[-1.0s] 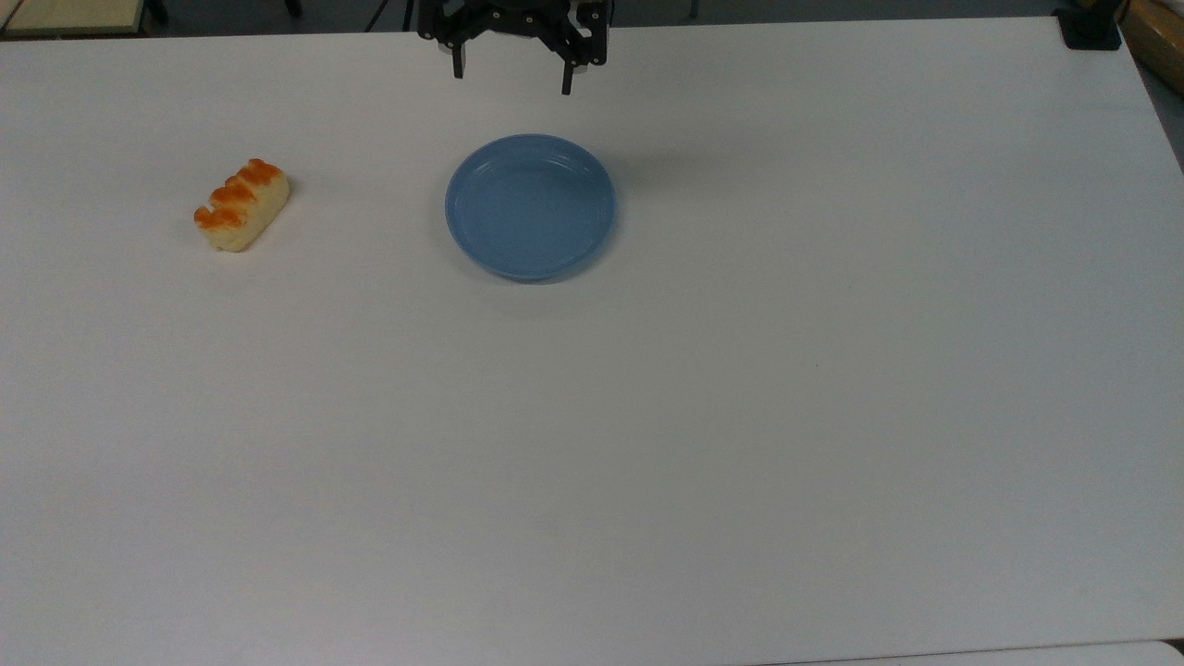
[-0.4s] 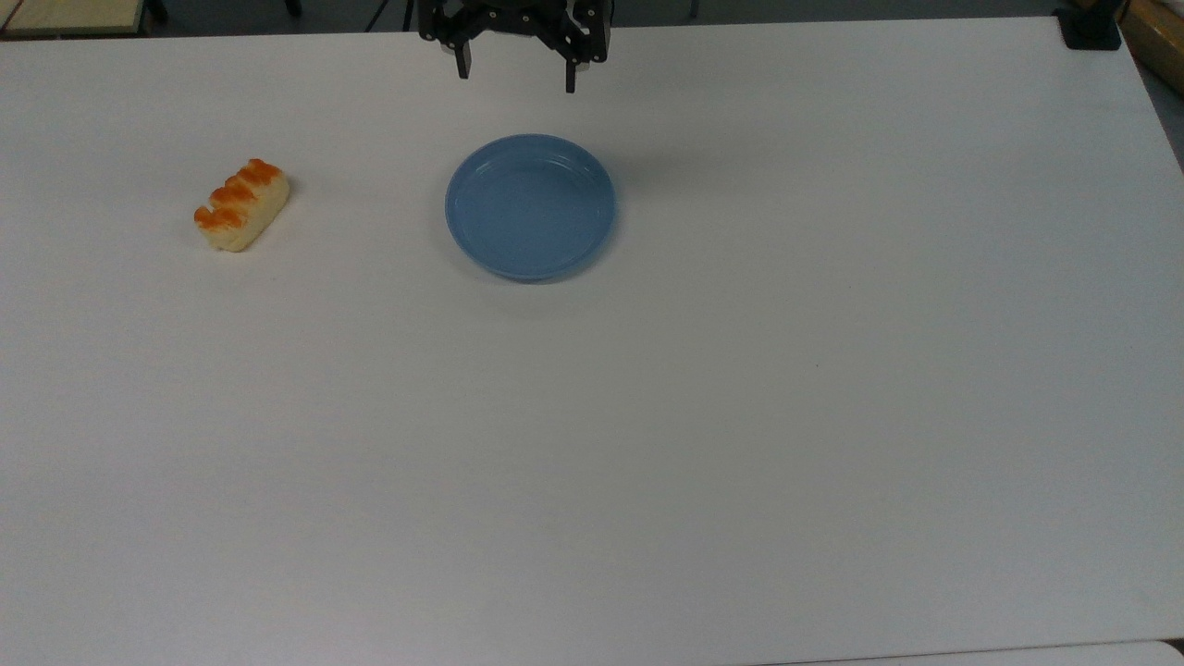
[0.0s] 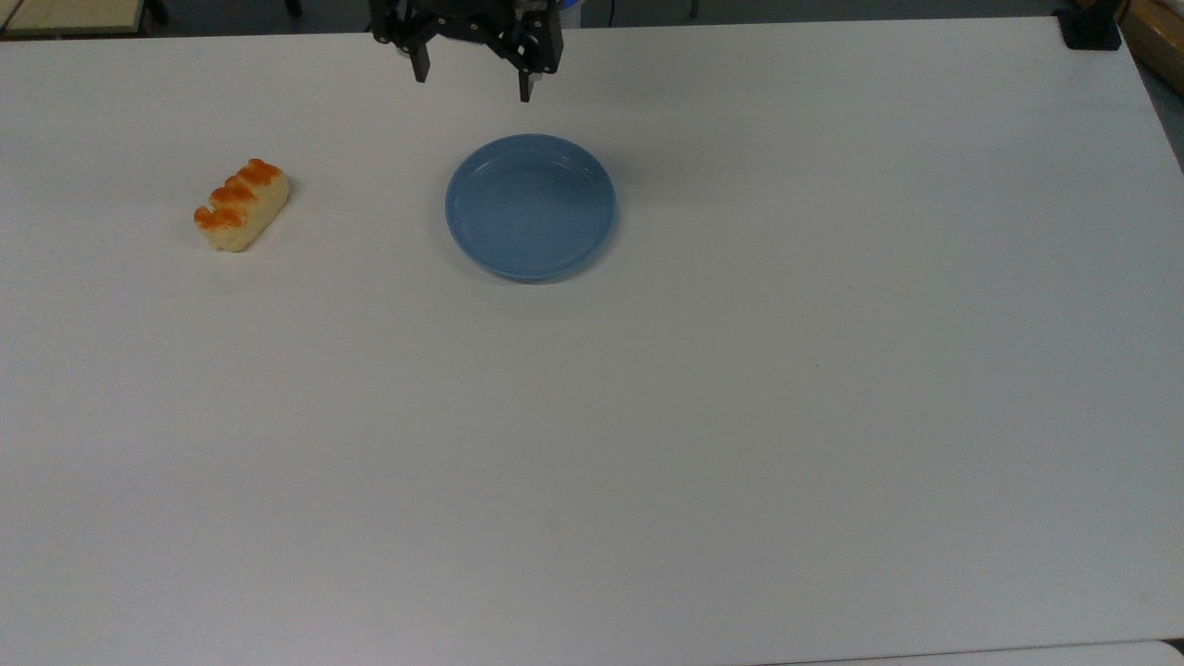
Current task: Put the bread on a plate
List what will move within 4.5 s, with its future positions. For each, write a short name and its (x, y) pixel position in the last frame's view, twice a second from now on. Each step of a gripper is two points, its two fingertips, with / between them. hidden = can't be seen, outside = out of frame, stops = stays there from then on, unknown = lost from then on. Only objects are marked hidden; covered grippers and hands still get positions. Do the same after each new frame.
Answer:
bread roll with orange top: (242, 205) (242, 205) (242, 205) (242, 205) (245, 207) (330, 232) (442, 231) (505, 219) (534, 211) (531, 209)
gripper: (429, 75)/(524, 92) (296, 112)/(381, 139) (231, 180)/(301, 216) (208, 193)/(270, 228) (227, 213)/(258, 228) (306, 243)/(323, 250) (484, 246)/(511, 252) (522, 225)/(553, 230) (496, 209)/(562, 218) (458, 132)/(548, 148)

